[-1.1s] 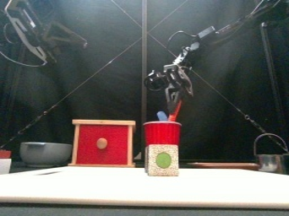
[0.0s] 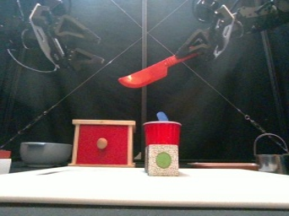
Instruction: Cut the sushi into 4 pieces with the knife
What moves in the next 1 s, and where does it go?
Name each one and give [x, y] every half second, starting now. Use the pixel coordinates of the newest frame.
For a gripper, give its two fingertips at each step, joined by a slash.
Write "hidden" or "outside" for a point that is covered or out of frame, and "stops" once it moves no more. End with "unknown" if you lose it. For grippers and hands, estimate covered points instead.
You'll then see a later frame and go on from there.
red plastic knife: [156, 71] [152, 58] [149, 67]
left gripper: [100, 40]/[104, 61] [121, 56]/[122, 74] [126, 66]/[125, 71]
right gripper: [174, 55]/[177, 58] [174, 43]/[177, 47] [172, 50]/[174, 54]

